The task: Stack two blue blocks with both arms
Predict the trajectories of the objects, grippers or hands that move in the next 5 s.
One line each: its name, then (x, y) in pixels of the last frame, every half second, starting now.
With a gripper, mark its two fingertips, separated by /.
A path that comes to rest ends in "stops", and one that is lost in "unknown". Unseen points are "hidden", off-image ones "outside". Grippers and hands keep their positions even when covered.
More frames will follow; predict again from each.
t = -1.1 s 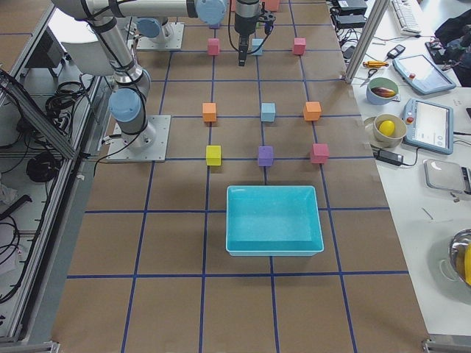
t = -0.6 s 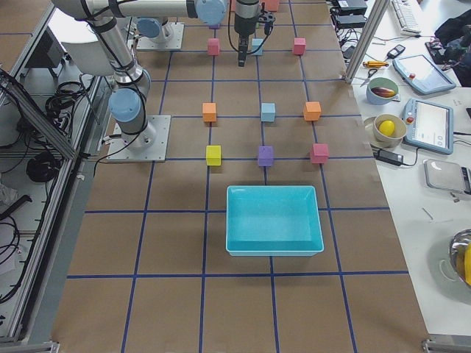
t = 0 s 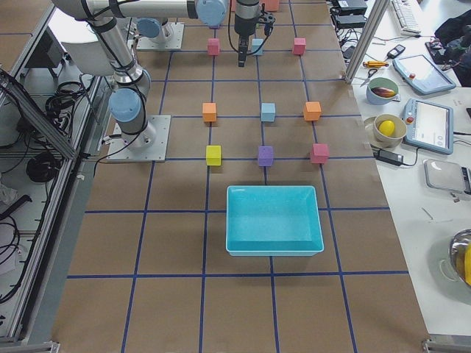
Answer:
light blue block: (268, 112) (268, 112) (268, 112) (268, 112) (268, 111) (268, 107) (265, 93) (263, 80) stops
left gripper: (241, 67)/(241, 63) (252, 83)/(251, 78) (262, 99)/(262, 93) (272, 115)/(272, 107) (271, 115)/(270, 108) (268, 111)/(268, 104) (266, 97)/(266, 91) (263, 83)/(263, 77) (264, 79)/(264, 73) stops
right gripper: outside outside outside (254, 43)/(254, 38) (256, 44)/(256, 39) (257, 45)/(257, 41) (258, 45)/(258, 41) (258, 46)/(258, 41) (260, 46)/(260, 41) (262, 46)/(262, 42) (264, 48)/(264, 44)

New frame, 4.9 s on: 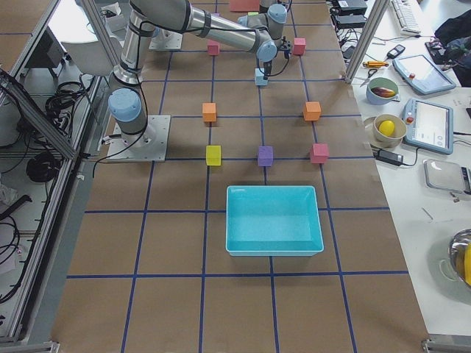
left gripper: (266, 78)/(266, 71) (261, 78)/(261, 72) (256, 79)/(256, 73) (252, 77)/(252, 73) (249, 75)/(249, 71) stops
right gripper: (263, 46)/(263, 42) (264, 54)/(264, 50) (265, 62)/(265, 57) (265, 66)/(265, 61) (265, 67)/(265, 62) (264, 68)/(264, 63) (264, 69)/(264, 64) (263, 69)/(263, 64) (263, 70)/(263, 64) (266, 63)/(266, 57) (270, 50)/(270, 45)

